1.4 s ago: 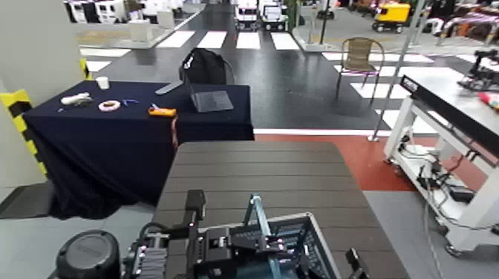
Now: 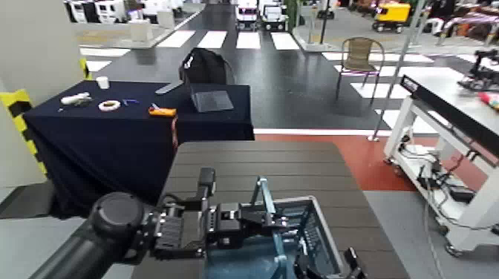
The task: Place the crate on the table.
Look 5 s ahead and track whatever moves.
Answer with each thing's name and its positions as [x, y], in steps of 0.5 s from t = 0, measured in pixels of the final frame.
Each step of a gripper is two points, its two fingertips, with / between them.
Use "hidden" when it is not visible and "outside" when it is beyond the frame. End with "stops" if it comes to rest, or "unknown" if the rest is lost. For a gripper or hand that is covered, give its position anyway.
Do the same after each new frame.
blue-grey plastic crate with handle: [271, 245] [272, 238] [273, 232] [273, 232] [274, 236] stops
robot's left gripper: [286, 222]/[287, 221] [291, 216]/[291, 216] [292, 208]/[293, 207] [292, 201]/[293, 200] [292, 202]/[293, 201] [291, 202]/[292, 200] [288, 202]/[289, 198] [282, 205]/[286, 196] [258, 203]/[268, 189] [225, 188]/[243, 178] [194, 195]/[220, 190]

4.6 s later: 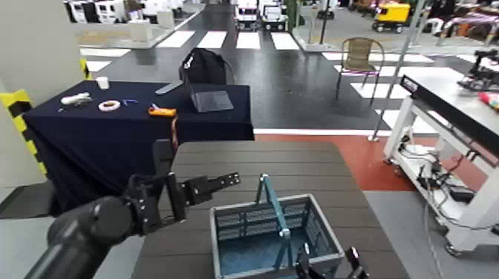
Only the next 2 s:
robot's left gripper: [218, 185]/[238, 177] [187, 197]/[216, 193] [160, 207]/[198, 206] [139, 231]/[185, 230] [127, 243]/[177, 243]
robot's right gripper: [304, 250]/[351, 253] [308, 251]/[356, 253] [311, 251]/[359, 254] stops

